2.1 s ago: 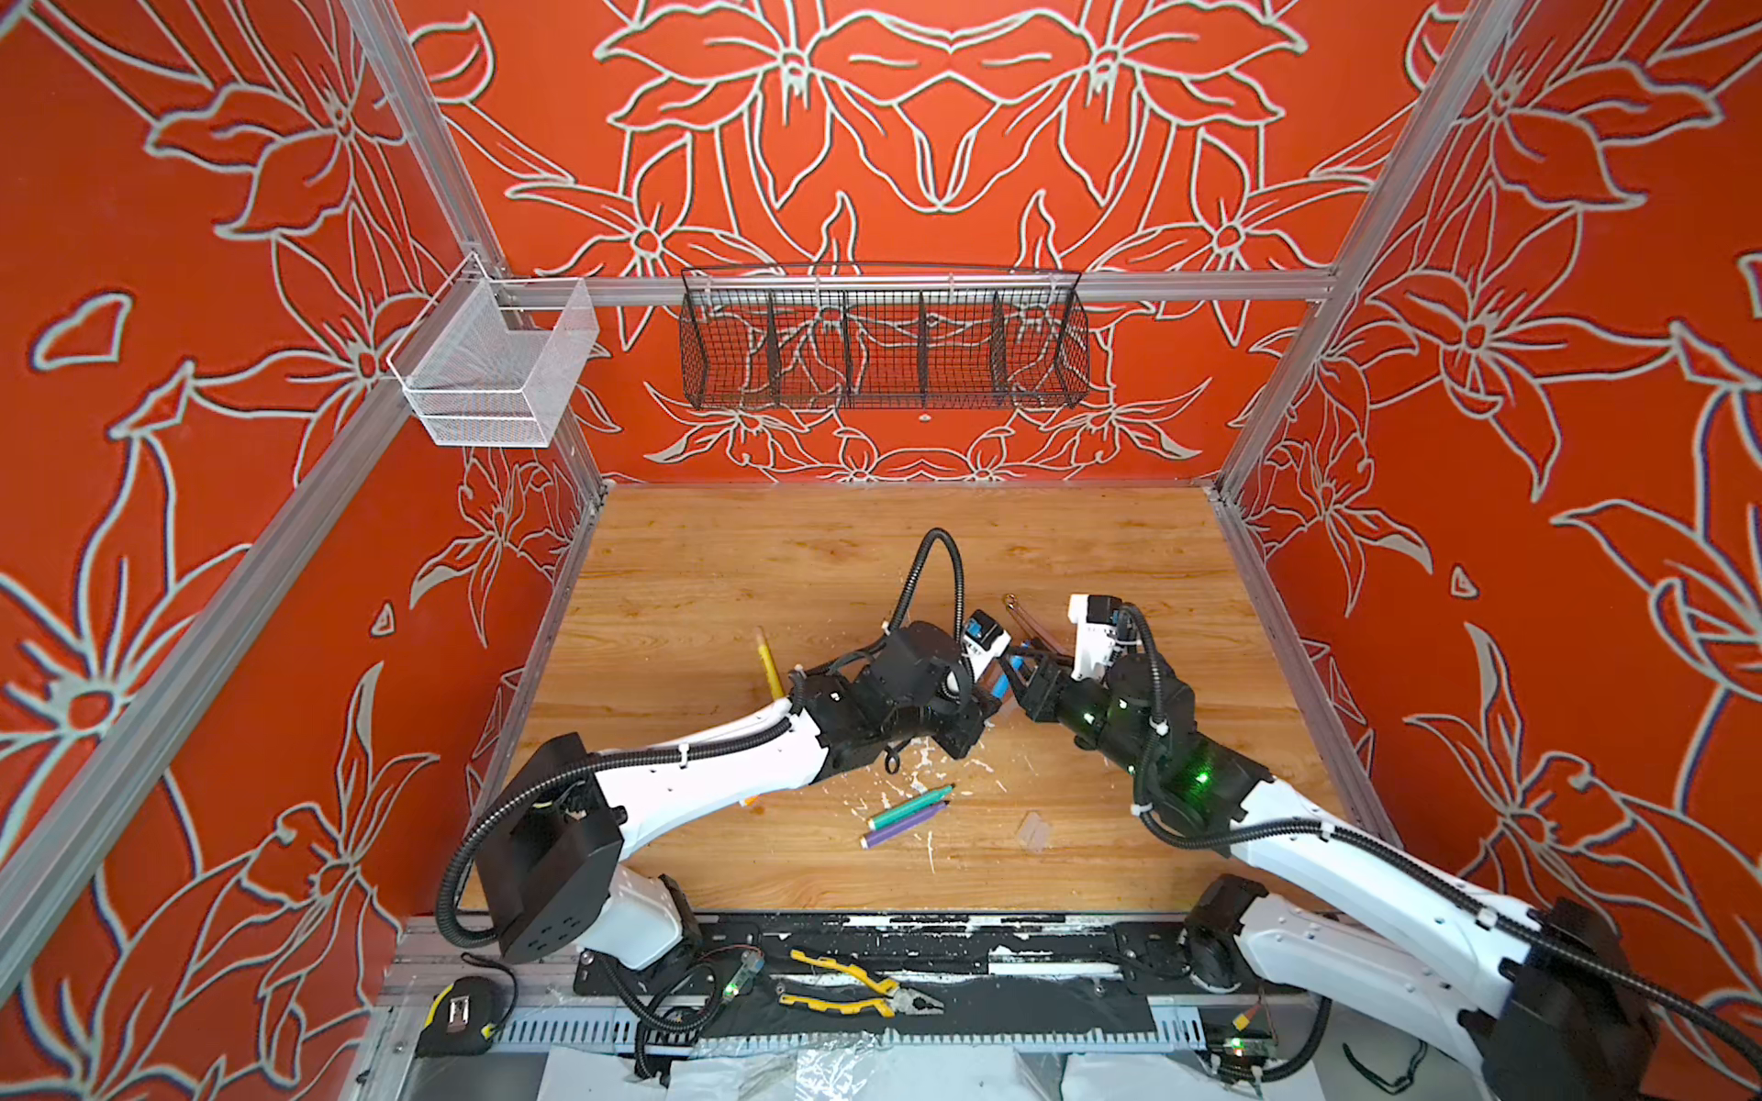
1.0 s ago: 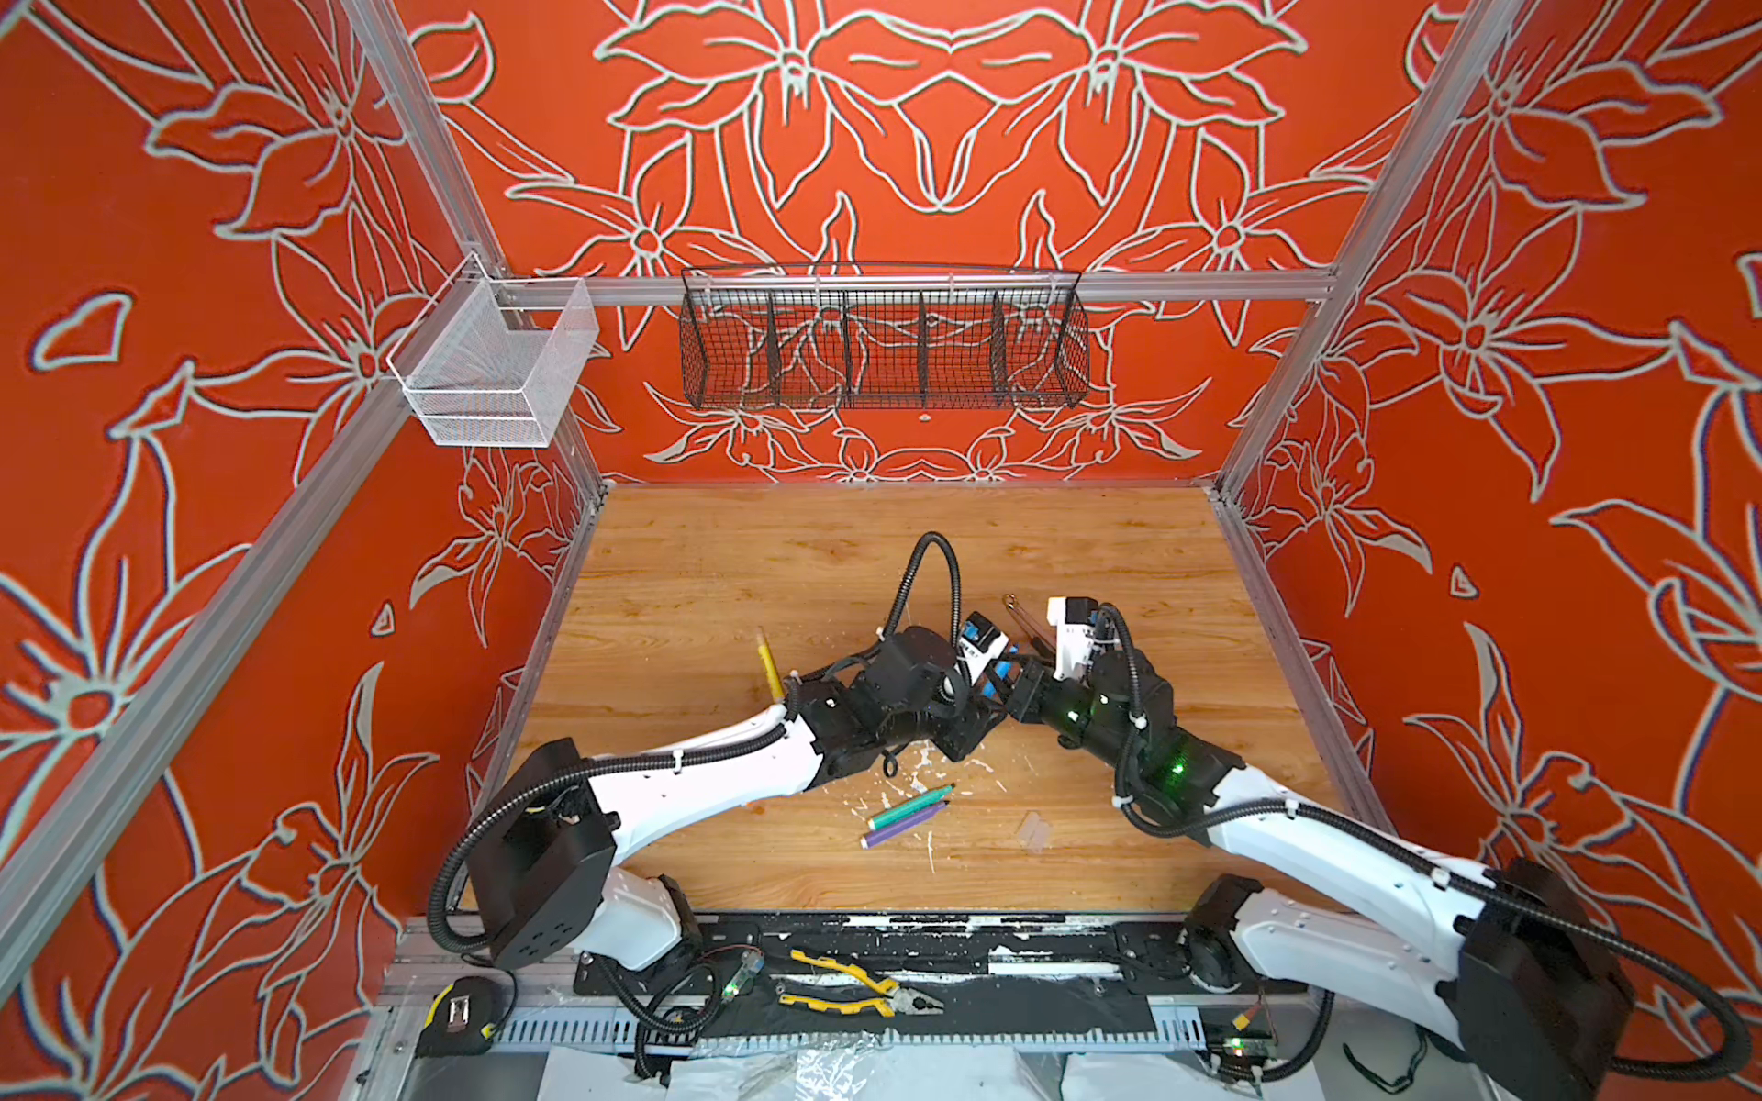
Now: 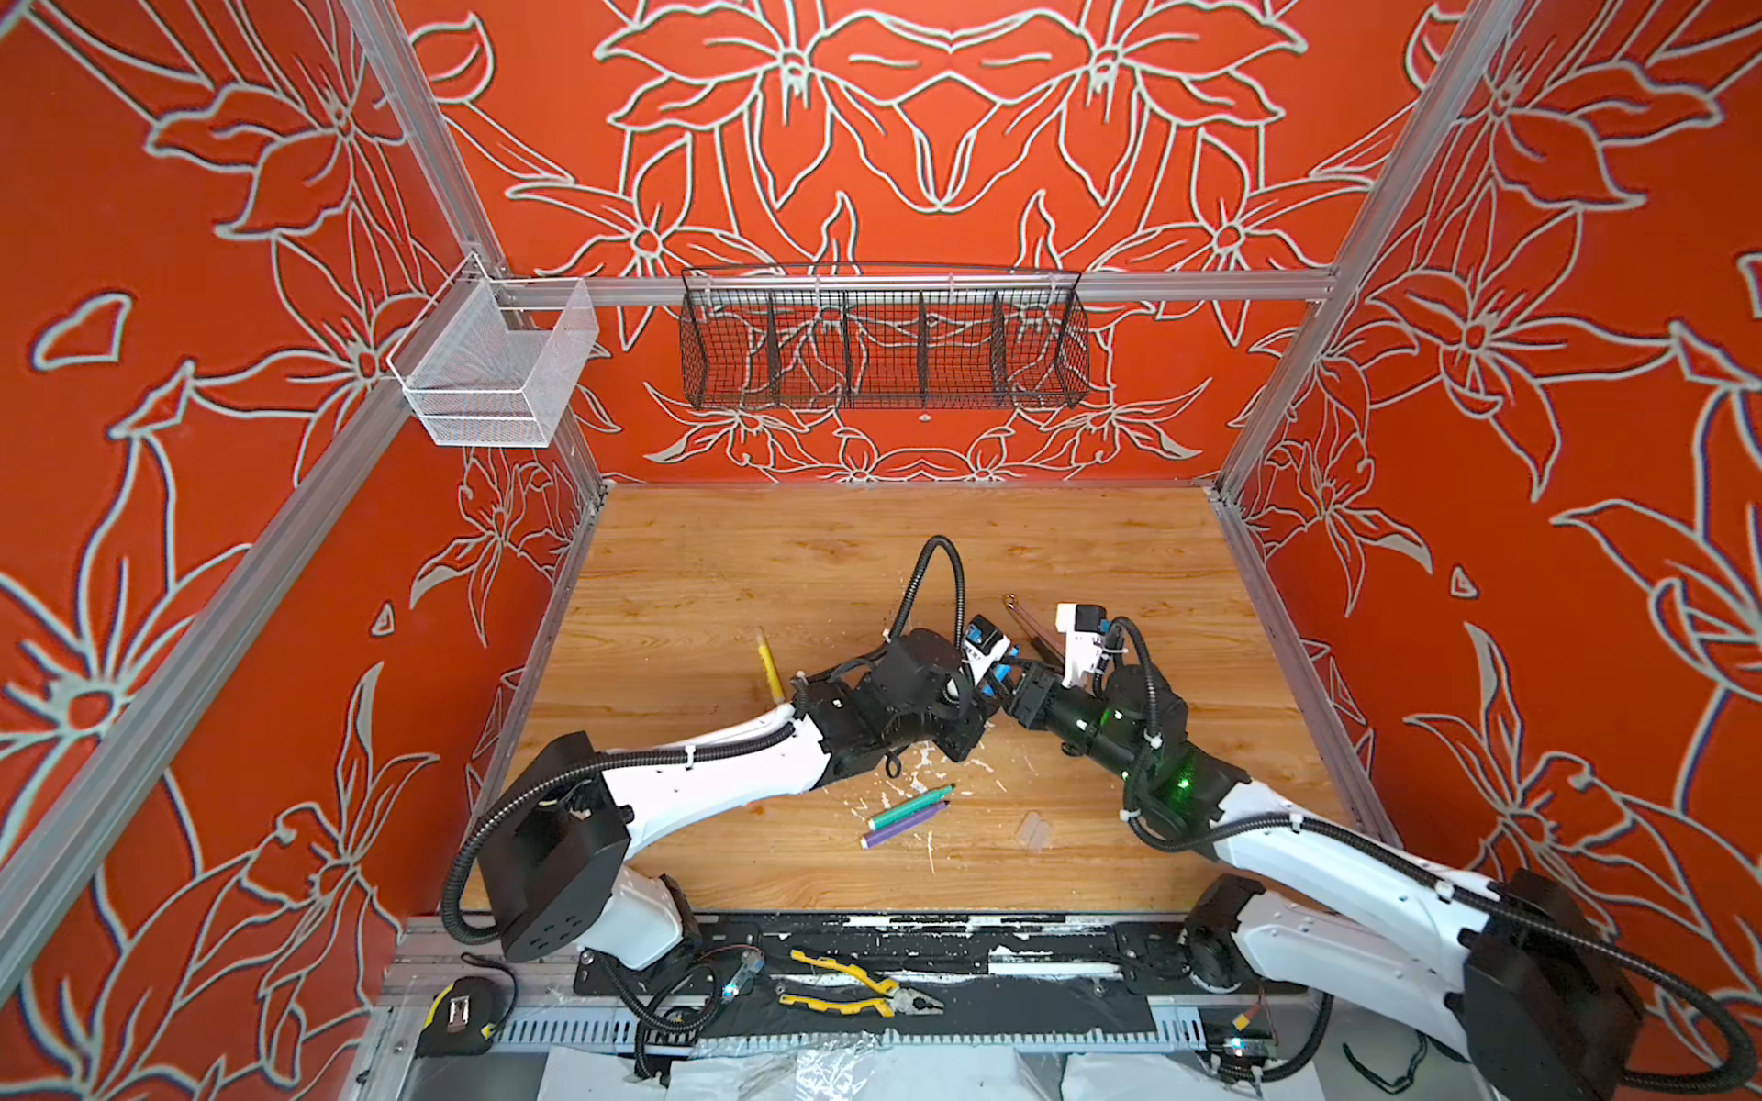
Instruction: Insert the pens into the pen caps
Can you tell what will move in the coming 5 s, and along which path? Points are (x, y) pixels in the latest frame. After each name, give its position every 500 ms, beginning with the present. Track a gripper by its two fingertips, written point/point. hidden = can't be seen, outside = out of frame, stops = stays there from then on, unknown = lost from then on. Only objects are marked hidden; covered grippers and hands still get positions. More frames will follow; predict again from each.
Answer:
blue pen: (997, 680) (935, 639) (889, 614) (889, 614) (889, 614) (889, 614) (891, 615) (893, 616) (904, 622) (938, 641) (962, 656)
robot's left gripper: (989, 700)/(995, 706) (899, 643)/(907, 644) (887, 639)/(895, 640) (887, 639)/(895, 640) (887, 639)/(895, 640) (887, 639)/(895, 640) (888, 639)/(895, 641) (888, 640)/(896, 641) (901, 646)/(908, 648) (931, 664)/(938, 666) (973, 691)/(980, 695)
robot's right gripper: (976, 659)/(989, 662) (991, 649)/(1021, 660) (988, 686)/(1020, 693) (993, 704)/(1028, 711) (1003, 712)/(1030, 718) (1007, 713)/(1025, 717) (1008, 702)/(1025, 706) (1008, 700)/(1016, 701) (1024, 704)/(1032, 706) (1021, 633)/(1029, 635) (1072, 638)/(1079, 642)

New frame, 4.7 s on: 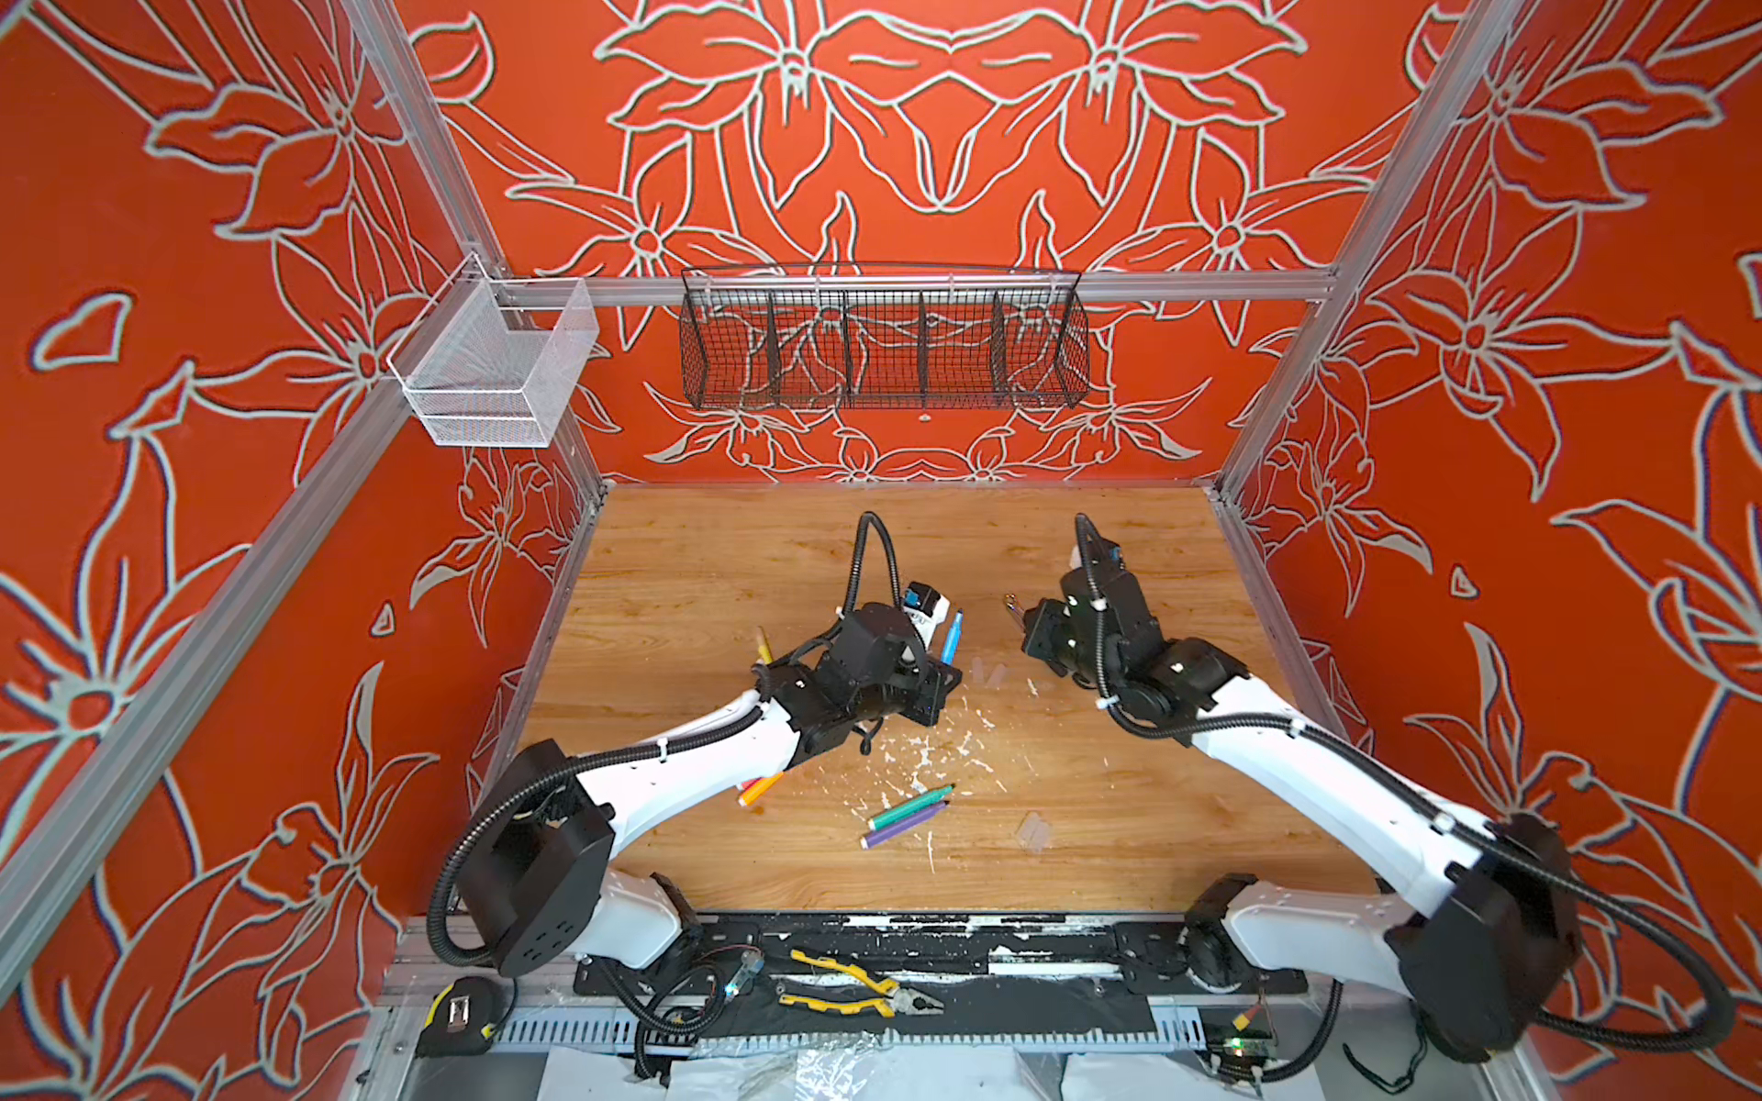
blue pen: (950, 647) (968, 661) (986, 674) (988, 674) (991, 674) (991, 674) (986, 670) (974, 672) (960, 668) (958, 661) (979, 663)
robot's left gripper: (951, 674)/(958, 677) (978, 694)/(984, 698) (985, 701)/(991, 705) (988, 702)/(994, 706) (989, 704)/(995, 708) (987, 702)/(993, 707) (984, 698)/(990, 702) (973, 696)/(980, 700) (960, 703)/(966, 707) (956, 686)/(963, 690) (977, 695)/(983, 700)
robot's right gripper: (1028, 613)/(1035, 616) (1066, 621)/(1073, 624) (1036, 611)/(1042, 613) (1022, 611)/(1026, 613) (1016, 609)/(1021, 610) (1004, 612)/(1008, 614) (1001, 615)/(1004, 616) (982, 628)/(985, 629) (966, 638)/(970, 639) (972, 643)/(990, 643) (1008, 635)/(1030, 641)

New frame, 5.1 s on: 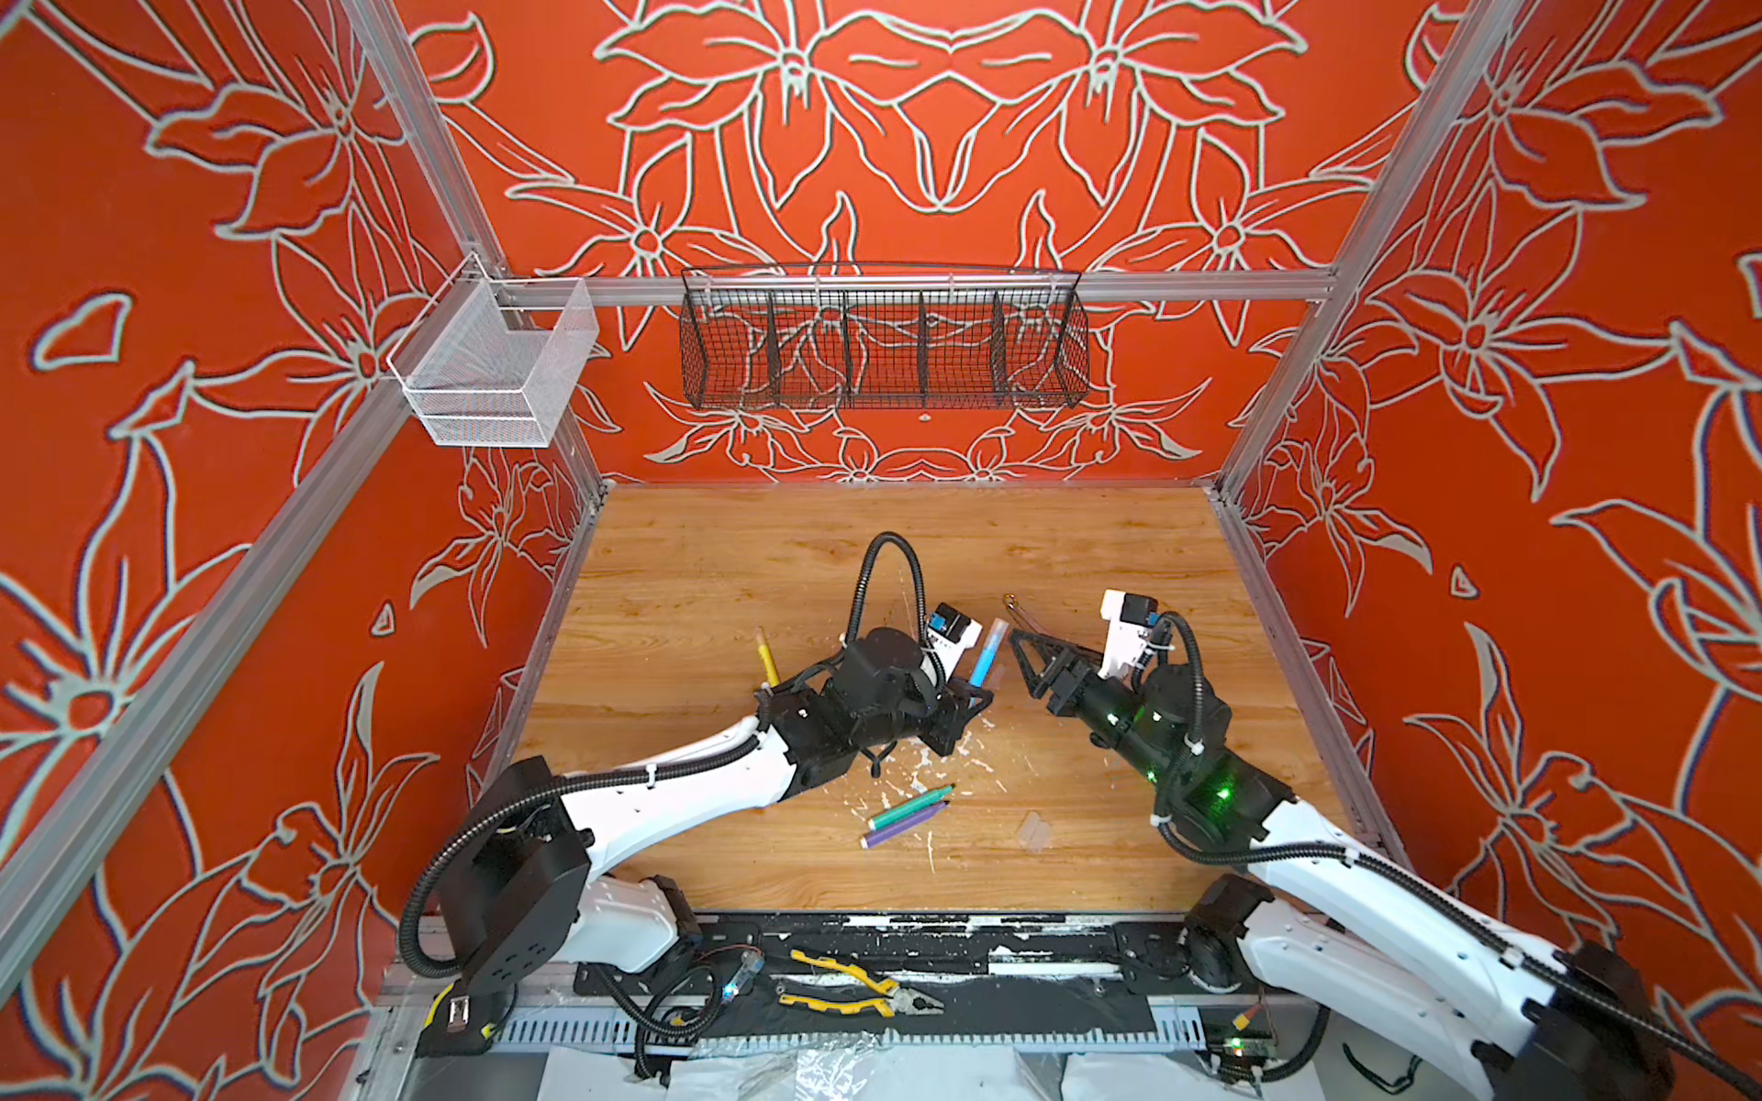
robot's left gripper: (983, 693)/(989, 698) (994, 702)/(1000, 708) (994, 704)/(1000, 710) (994, 709)/(1000, 714) (999, 712)/(1006, 718) (997, 713)/(1004, 718) (1007, 682)/(1013, 687) (997, 672)/(1003, 678) (982, 667)/(989, 673) (912, 594)/(920, 598) (738, 664)/(746, 661)
robot's right gripper: (1012, 631)/(1036, 637) (1012, 628)/(1037, 635) (1039, 628)/(1064, 638) (1025, 616)/(1047, 619) (1005, 626)/(1021, 629) (1004, 628)/(1008, 628) (1018, 609)/(1022, 609) (1012, 601)/(1016, 601) (1000, 600)/(1003, 601) (967, 655)/(998, 656) (984, 649)/(1036, 657)

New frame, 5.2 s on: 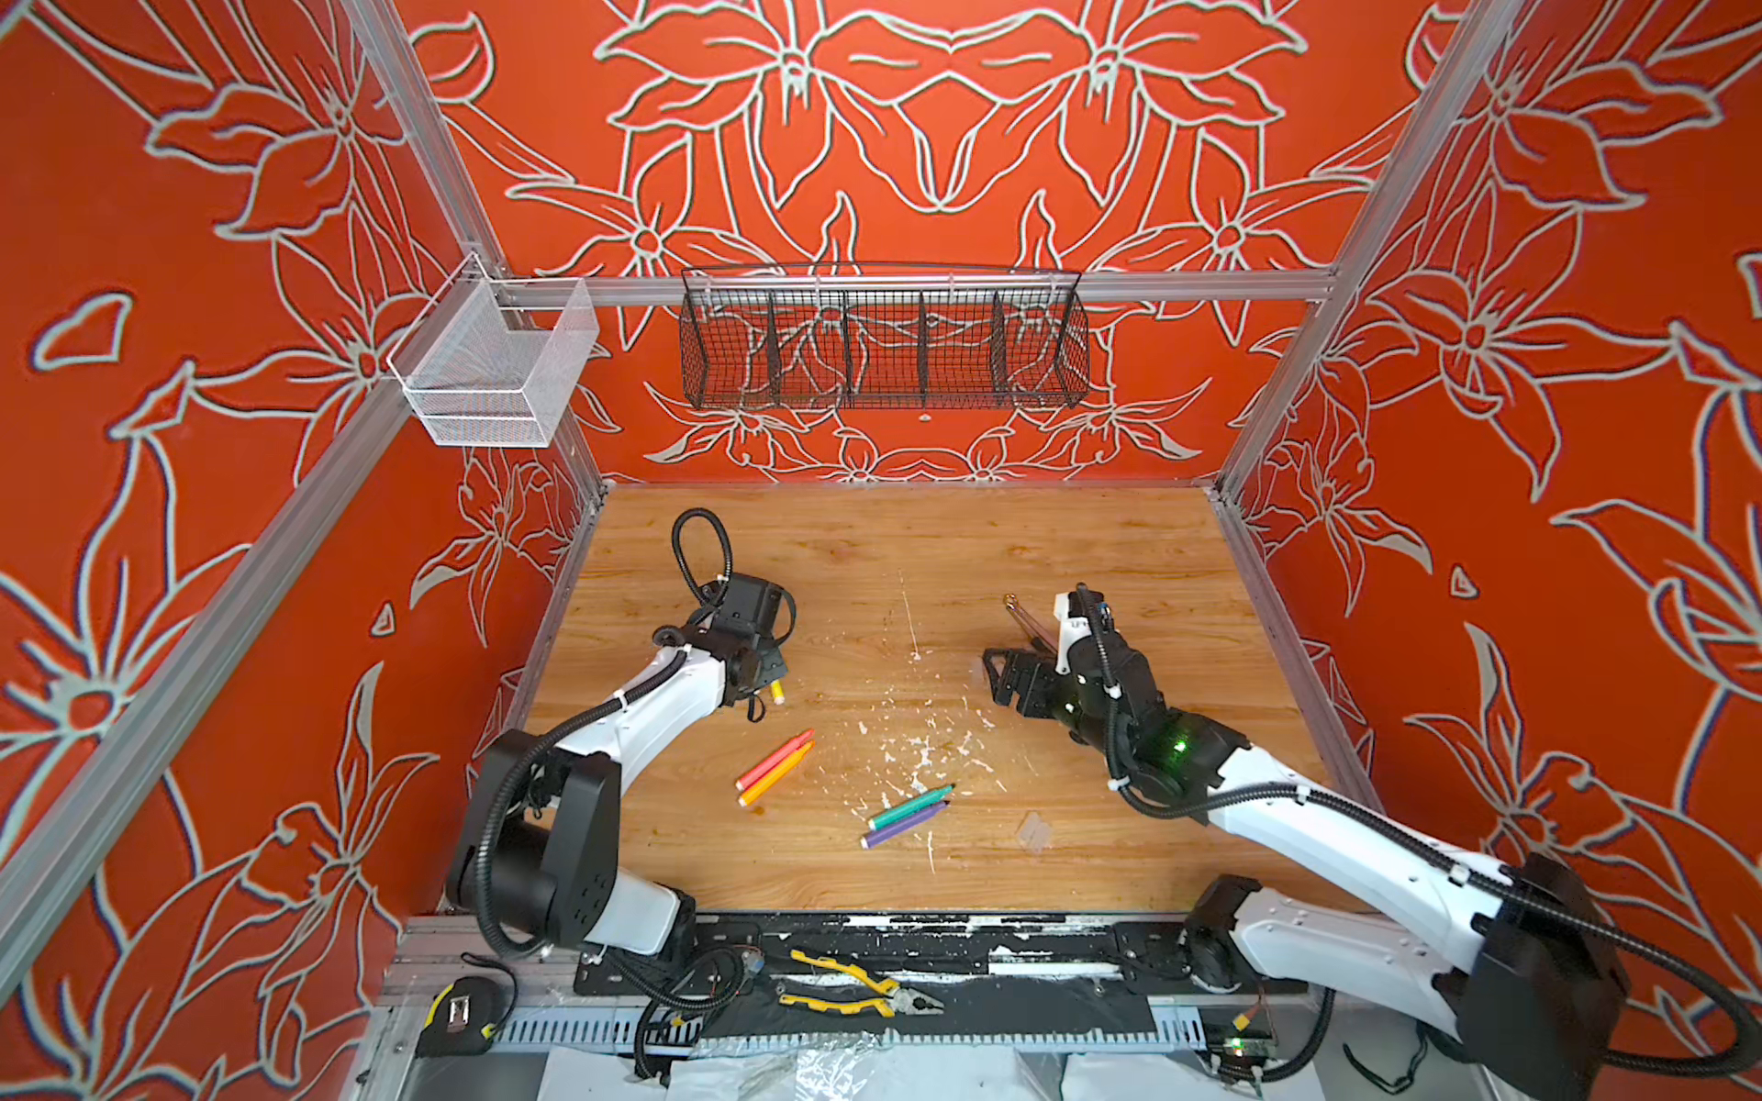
robot's left gripper: (743, 670)/(751, 667) (748, 683)/(755, 679) (776, 666)/(782, 663) (779, 667)/(789, 662) (778, 675)/(792, 667) (809, 643)/(833, 640) (855, 759)/(878, 765) (883, 812)/(904, 823) (878, 832)/(900, 845) (879, 837)/(897, 849) (895, 838)/(905, 845)

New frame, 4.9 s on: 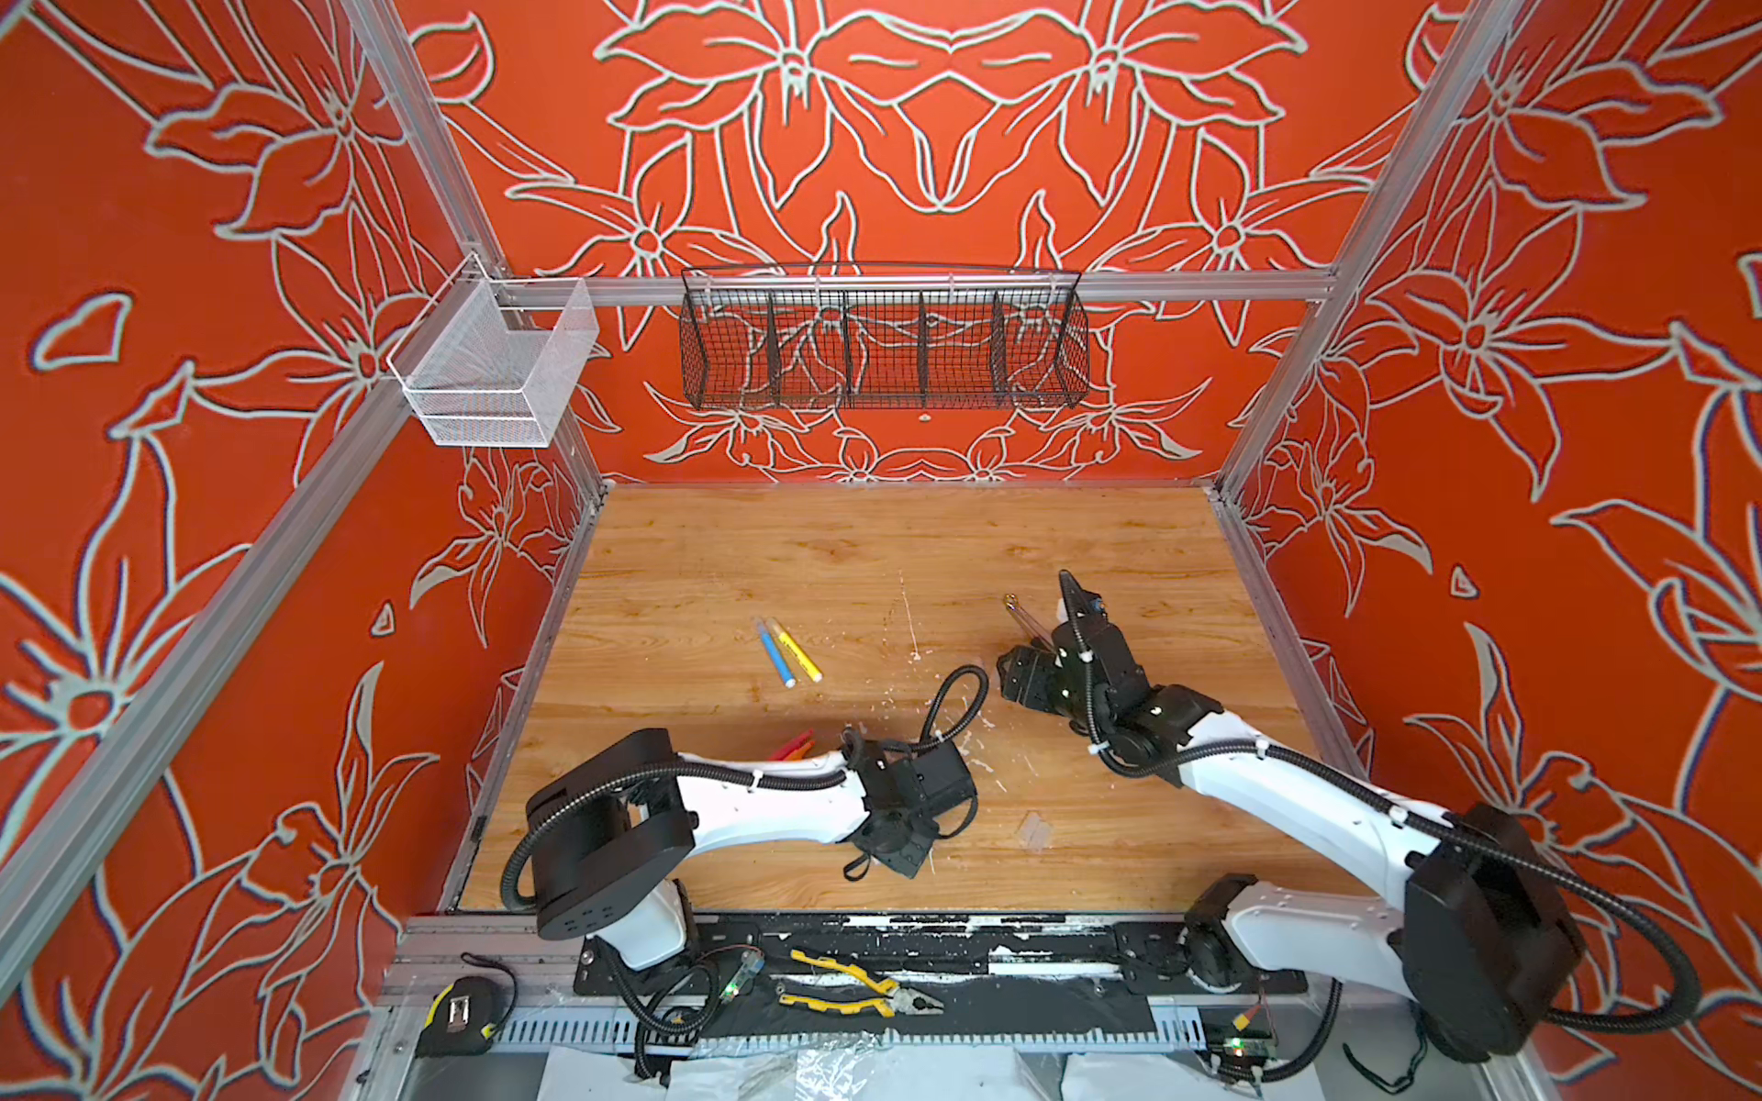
robot's left gripper: (889, 837)/(904, 846) (897, 836)/(903, 840) (938, 680)/(945, 683) (920, 700)/(926, 703) (953, 696)/(959, 700) (964, 710)/(970, 714) (967, 711)/(973, 716) (965, 707)/(978, 717) (964, 704)/(984, 720) (972, 715)/(985, 726) (976, 712)/(991, 726)
robot's right gripper: (999, 659)/(1050, 673) (1003, 656)/(1053, 671) (1031, 641)/(1081, 660) (998, 650)/(1038, 660) (962, 659)/(988, 659) (964, 659)/(981, 661) (968, 660)/(974, 661) (965, 661)/(970, 662) (972, 666)/(976, 667) stops

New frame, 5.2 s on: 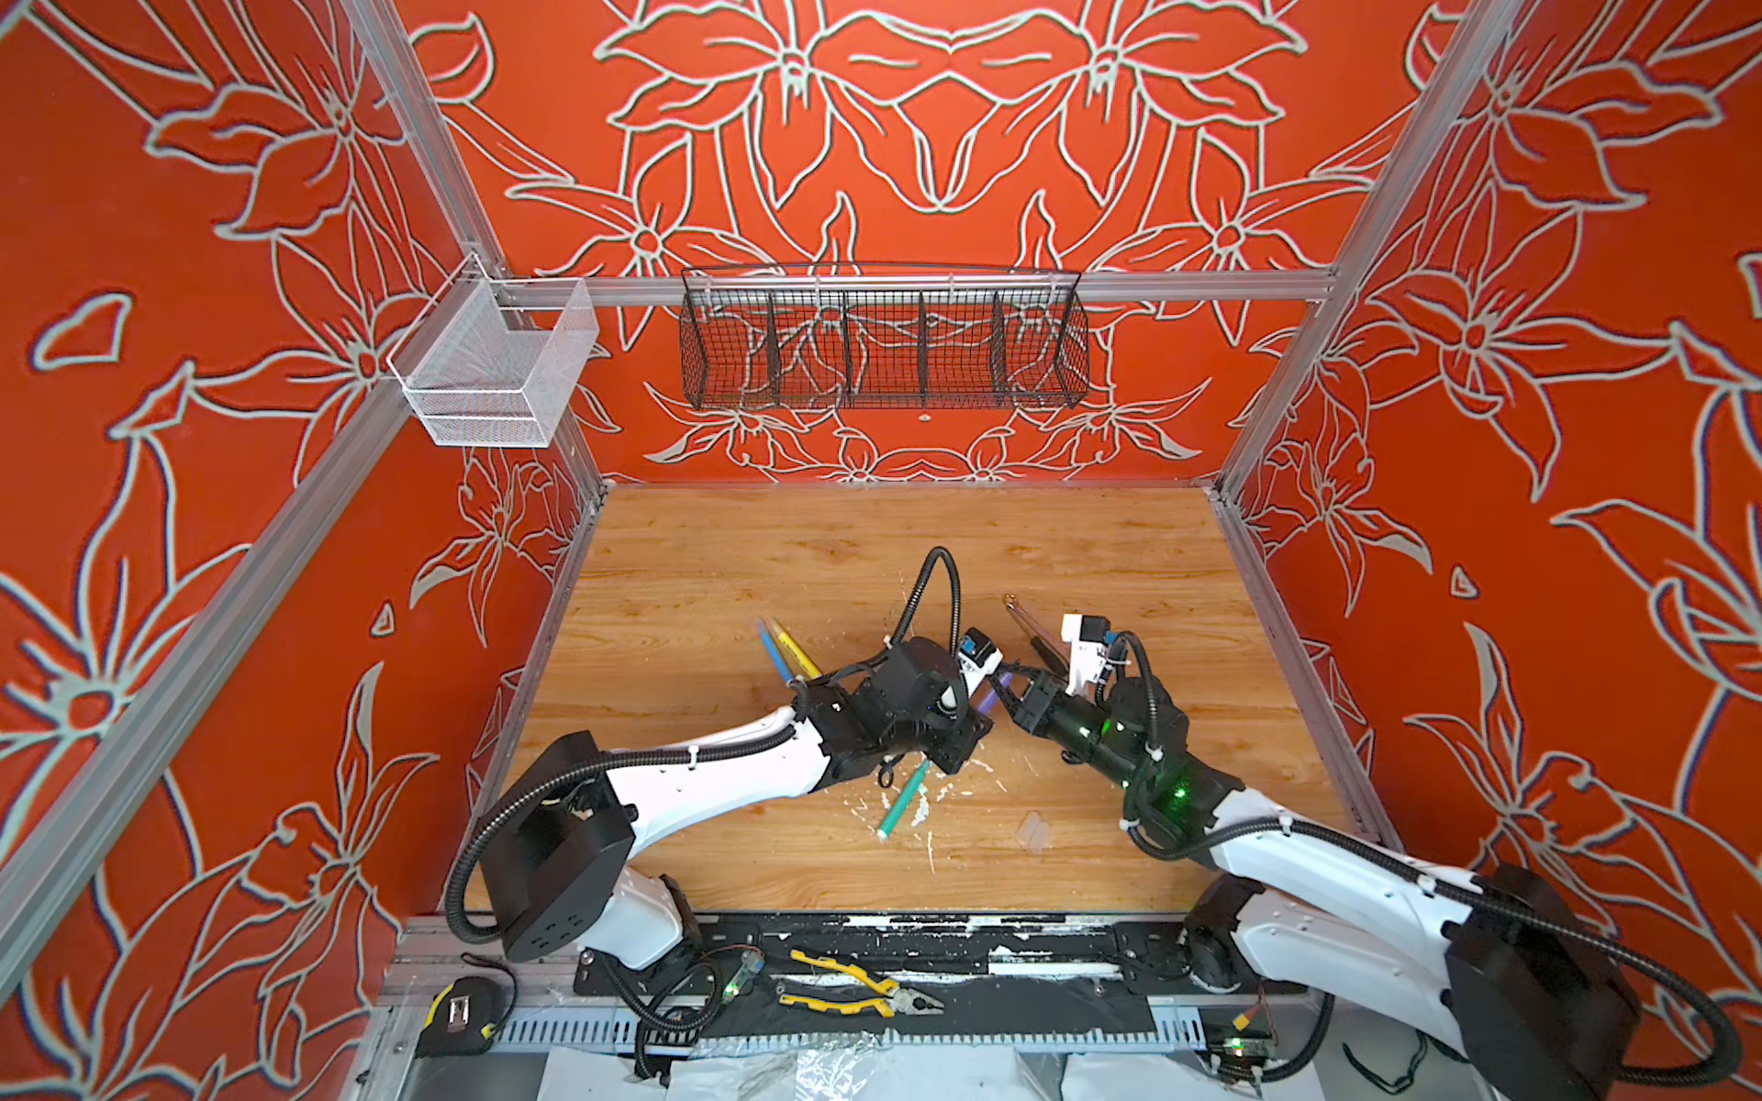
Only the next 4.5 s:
purple pen: (988, 699) (975, 683) (871, 628) (853, 618) (856, 619) (856, 619) (854, 617) (864, 621) (915, 645) (966, 669)
robot's left gripper: (977, 717)/(990, 727) (970, 704)/(977, 709) (858, 654)/(866, 654) (855, 655)/(862, 655) (860, 654)/(867, 655) (859, 655)/(867, 656) (859, 653)/(866, 653) (859, 653)/(867, 654) (892, 669)/(899, 670) (962, 702)/(968, 706)
robot's right gripper: (984, 666)/(988, 668) (978, 661)/(1005, 673) (1001, 645)/(1048, 658) (976, 652)/(1018, 653) (983, 662)/(1024, 663) (986, 676)/(1019, 677) (995, 676)/(1017, 679) (997, 677)/(1006, 678) (1006, 683)/(1015, 684) (1046, 651)/(1054, 653)

